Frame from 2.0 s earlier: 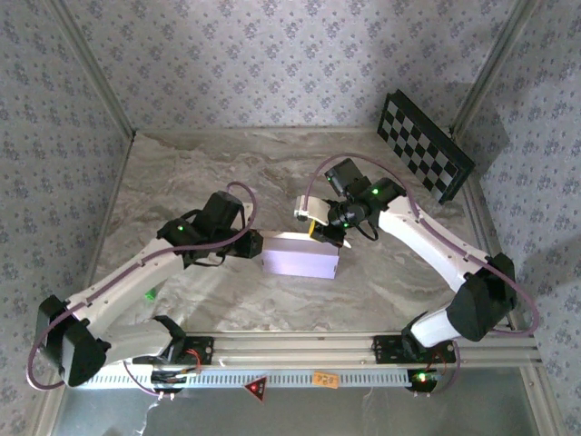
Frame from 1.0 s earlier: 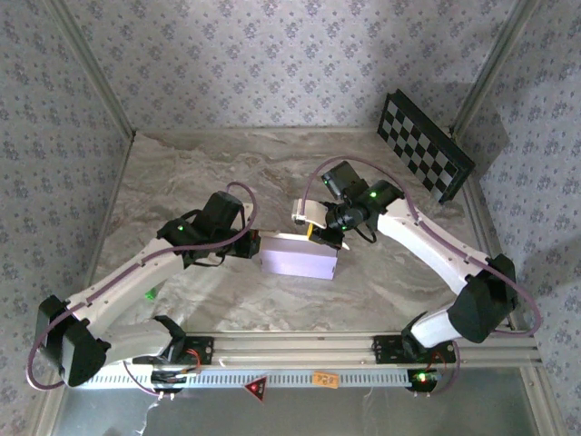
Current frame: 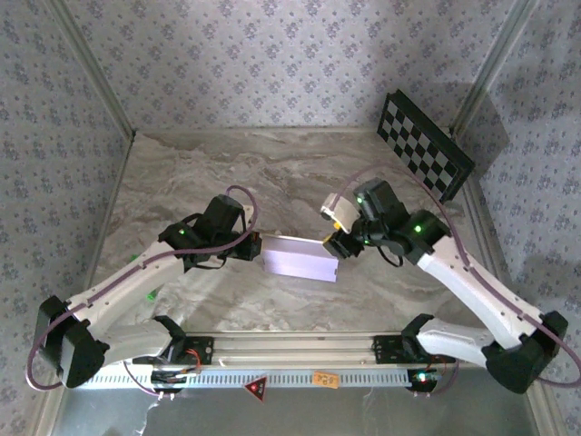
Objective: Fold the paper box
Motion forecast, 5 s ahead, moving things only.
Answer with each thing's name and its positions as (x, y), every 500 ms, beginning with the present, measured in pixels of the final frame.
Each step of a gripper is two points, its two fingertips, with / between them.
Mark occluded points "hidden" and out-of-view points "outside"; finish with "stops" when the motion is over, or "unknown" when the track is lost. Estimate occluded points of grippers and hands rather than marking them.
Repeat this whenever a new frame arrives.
robot's left gripper: (258, 246)/(259, 246) (258, 246)/(259, 246) (259, 246)/(260, 246) (260, 246)/(260, 246) (261, 246)/(261, 246) (263, 245)/(263, 245) (263, 245)/(263, 245) (252, 230)/(262, 232) (279, 230)/(281, 230) (283, 236)/(285, 236) (285, 237)/(287, 238)
robot's right gripper: (325, 242)/(335, 227) (343, 252)/(348, 248) (343, 248)/(344, 248) (341, 244)/(341, 244) (341, 243)/(341, 243) (344, 246)/(344, 246) (343, 246)/(344, 246) (341, 245)/(341, 245) (340, 246)/(340, 246) (340, 247)/(346, 248) (338, 236)/(344, 236)

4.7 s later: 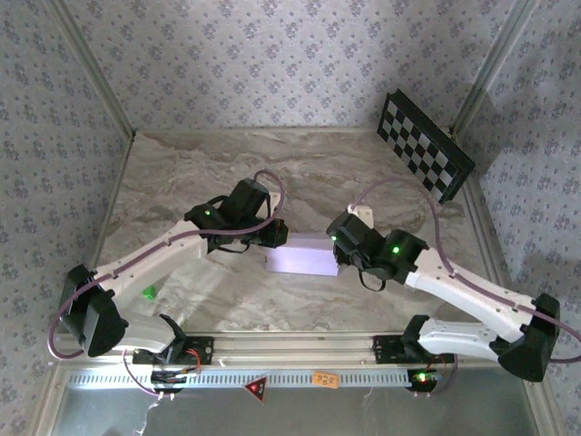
robot's left gripper: (284, 236)/(286, 236) (285, 238)/(287, 239) (284, 244)/(285, 244) (283, 244)/(284, 245) (273, 239)/(274, 240) (270, 243)/(271, 243) (266, 240)/(266, 240) (268, 239)/(268, 239) (268, 239)/(269, 239) (257, 231)/(271, 233) (262, 238)/(279, 240)
robot's right gripper: (341, 245)/(350, 245) (334, 237)/(339, 237) (336, 241)/(340, 241) (337, 243)/(337, 243) (336, 242)/(337, 242) (337, 242)/(338, 242) (337, 243)/(338, 243) (340, 241)/(341, 241) (343, 246)/(343, 246) (337, 232)/(351, 234) (328, 235)/(347, 239)

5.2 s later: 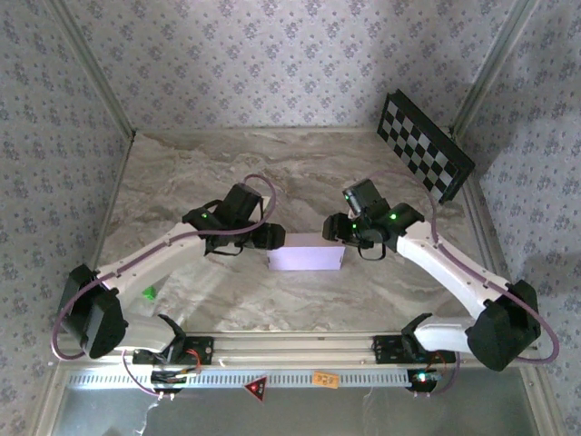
lavender paper box: (306, 252) (300, 247) (295, 243) (290, 242) (290, 245) (286, 242) (256, 224) (212, 199) (199, 193) (202, 198) (202, 198)
robot's left gripper: (265, 237)/(281, 238) (259, 213)/(276, 213) (255, 215)/(271, 213) (253, 254)/(269, 251) (247, 249)/(263, 245) (254, 245)/(267, 241) (217, 225)/(230, 220) (181, 196)/(193, 189) (167, 192)/(179, 185) (159, 183)/(176, 174) (154, 211)/(181, 198)
robot's right gripper: (327, 233)/(345, 237) (319, 207)/(336, 210) (312, 206)/(329, 207) (310, 253)/(328, 255) (312, 244)/(330, 247) (309, 239)/(324, 242) (269, 212)/(284, 214) (232, 198)/(245, 201) (217, 191)/(232, 194) (229, 190)/(250, 189) (322, 190)/(351, 189)

